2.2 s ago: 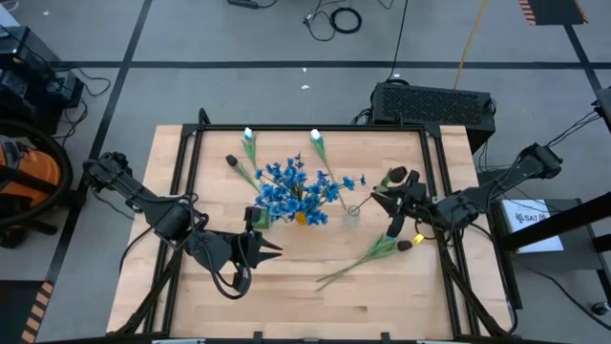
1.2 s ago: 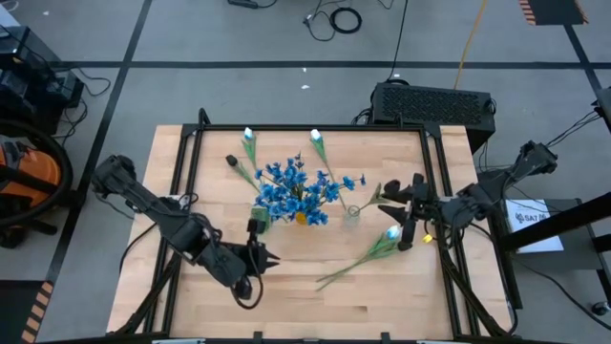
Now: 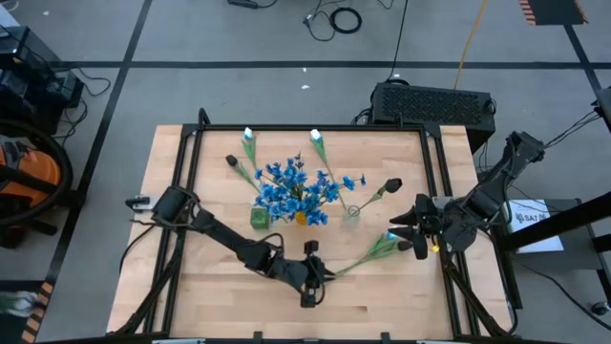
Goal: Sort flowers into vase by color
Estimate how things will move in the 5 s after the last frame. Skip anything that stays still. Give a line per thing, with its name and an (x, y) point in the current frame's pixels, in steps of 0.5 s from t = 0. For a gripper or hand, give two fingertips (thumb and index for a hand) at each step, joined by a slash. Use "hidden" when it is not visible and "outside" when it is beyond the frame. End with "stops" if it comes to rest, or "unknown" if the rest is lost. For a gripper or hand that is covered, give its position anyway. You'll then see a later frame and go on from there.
black tulip: (371, 258) (371, 258) (371, 258) (371, 258) (372, 258) (375, 272) (376, 280) (375, 282) (374, 282) (368, 288) (358, 301)
pale blue tulip: (367, 255) (367, 255) (367, 255) (367, 255) (366, 243) stops
human hand: outside outside (32, 206)/(36, 214) (130, 121)/(135, 129) (253, 54)/(255, 66) (335, 26)/(331, 35) (368, 10)/(365, 18) outside outside outside outside
robot's left gripper: (334, 275)/(333, 279) (331, 281)/(331, 285) (331, 282)/(331, 285) (331, 282)/(331, 286) (331, 283)/(331, 286) (334, 286)/(333, 289) (352, 292)/(349, 303) (353, 277)/(349, 296) (349, 276)/(347, 287) (348, 280)/(347, 280) (329, 283)/(329, 283)
robot's right gripper: (389, 230)/(390, 223) (388, 253)/(389, 245) (390, 258)/(392, 249) (393, 252)/(394, 245) (397, 260)/(397, 259) (405, 277)/(405, 277) (408, 285)/(408, 285) (405, 286)/(405, 286) (401, 286)/(401, 286) (396, 288)/(397, 285) (402, 274)/(401, 263)

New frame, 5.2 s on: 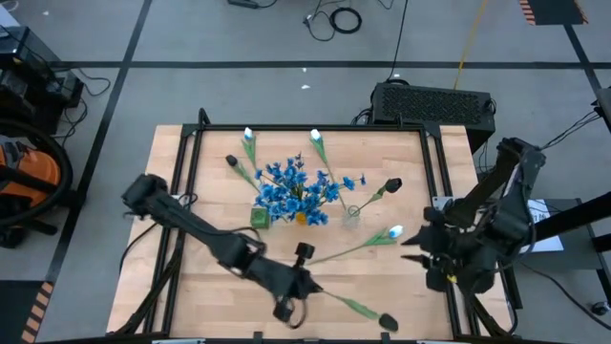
black tulip: (354, 306) (369, 298) (368, 290) (361, 280) (360, 284) (359, 286) (361, 287) (367, 287) (361, 278) (355, 267) (347, 254)
robot's left gripper: (322, 289)/(322, 289) (330, 277)/(330, 278) (337, 283)/(337, 284) (340, 266)/(340, 267) (338, 271)/(338, 272) (338, 273)/(337, 273) (335, 275)/(335, 276) (340, 272)/(339, 273) (339, 275)/(337, 282) (331, 259)/(330, 274) (336, 246)/(335, 261)
robot's right gripper: (401, 255)/(401, 244) (375, 229)/(378, 219) (346, 288)/(345, 278) (336, 284)/(336, 281) (335, 284)/(334, 275) (335, 286)/(333, 273) (336, 285)/(334, 272) (332, 276)/(331, 271) (339, 275)/(339, 275) (334, 260)/(334, 260) (329, 254)/(329, 254)

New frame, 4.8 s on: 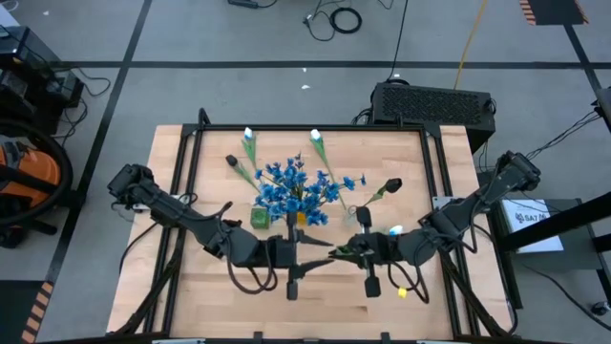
black tulip: (347, 254) (347, 254) (347, 254) (347, 256) (349, 264) (350, 272) (349, 277) (348, 278) (349, 273) (349, 267) (351, 267)
robot's left gripper: (333, 247)/(333, 262) (337, 249)/(336, 263) (342, 247)/(341, 257) (341, 252)/(341, 254) (348, 263)/(348, 265) (352, 265)/(352, 267) (350, 272)/(350, 274) (350, 269)/(350, 270) (350, 266)/(350, 268) (350, 264)/(350, 269) (349, 266)/(347, 276)
robot's right gripper: (329, 256)/(329, 256) (329, 254)/(329, 253) (329, 253)/(329, 252) (335, 259)/(334, 253) (350, 260)/(349, 246) (348, 264)/(347, 251) (351, 271)/(350, 257) (352, 277)/(350, 263) (341, 271)/(340, 259) stops

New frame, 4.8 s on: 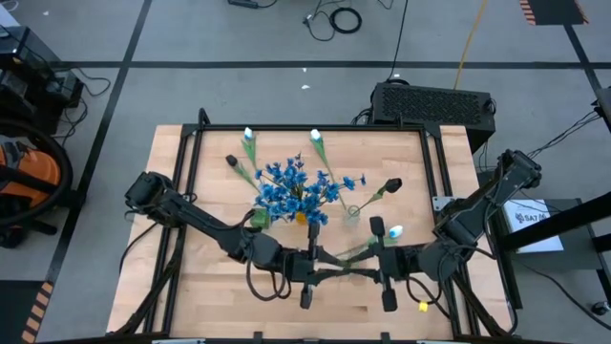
black tulip: (349, 263) (352, 266) (355, 256) (347, 231) (340, 207) (338, 203) (339, 204) (340, 202) (340, 202) (344, 202) (348, 202)
robot's left gripper: (350, 267)/(349, 272) (348, 248)/(348, 266) (317, 258)/(313, 286) (298, 272)/(291, 300) (296, 270)/(290, 297) (296, 270)/(290, 297) (296, 270)/(290, 297) (296, 269)/(290, 296) (296, 269)/(290, 296) (297, 257)/(294, 282) (271, 228)/(276, 253)
robot's right gripper: (342, 268)/(342, 263) (342, 265)/(342, 265) (347, 255)/(347, 255) (338, 207)/(338, 207) (339, 203)/(340, 202) (338, 205)/(338, 205) (341, 202)/(341, 201) (344, 201)/(344, 201) (345, 201)/(345, 201) (351, 206)/(356, 198) (358, 219)/(363, 205)

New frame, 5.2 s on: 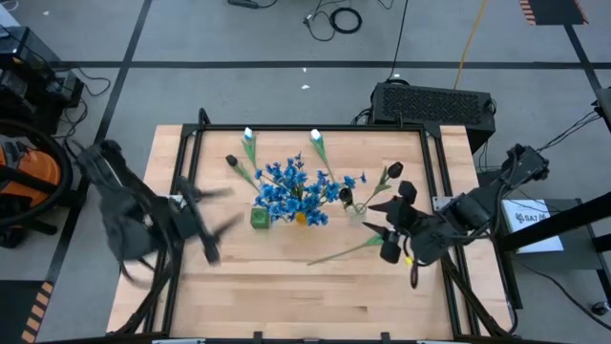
black tulip: (245, 177) (245, 177) (245, 177) (245, 177) (245, 177) (245, 177) (245, 178) (245, 177) (242, 173) (233, 168) (225, 162)
green square vase: (260, 218) (260, 218) (260, 218) (260, 218) (260, 218) (260, 218) (260, 218) (244, 233) (233, 245) stops
robot's left gripper: (237, 192)/(247, 216) (194, 125)/(211, 136) (225, 134)/(239, 142) (226, 157)/(239, 157) (238, 171)/(250, 169) (237, 176)/(250, 174) (239, 172)/(244, 171) (239, 167)/(240, 167) (247, 149)/(248, 149) (236, 133)/(237, 133) (225, 142)/(226, 143)
robot's right gripper: (363, 222)/(368, 208) (367, 219)/(371, 206) (367, 214)/(372, 201) (367, 214)/(373, 201) (367, 214)/(372, 201) (367, 214)/(372, 201) (367, 214)/(372, 201) (367, 214)/(372, 201) (367, 214)/(372, 202) (348, 245)/(351, 231) (290, 289)/(290, 288)

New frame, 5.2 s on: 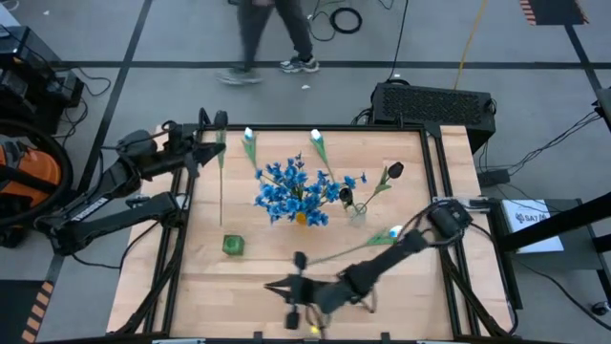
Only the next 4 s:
black tulip: (221, 160) (221, 160) (221, 160) (221, 160) (221, 160) (221, 161) (221, 166) (220, 172) (219, 178)
robot's left gripper: (226, 144)/(226, 145) (225, 143)/(226, 144) (225, 143)/(226, 144) (226, 144)/(226, 144) (226, 144)/(226, 145) (226, 145)/(227, 146) (228, 154)/(228, 155) (196, 156)/(195, 157) (210, 160)/(208, 162)
robot's right gripper: (266, 286)/(266, 286) (234, 278)/(234, 278) (230, 264)/(230, 264) (231, 267)/(231, 267) (234, 260)/(234, 260) (238, 246)/(238, 246) (237, 280)/(237, 280) (258, 292)/(258, 292) (276, 235)/(276, 235)

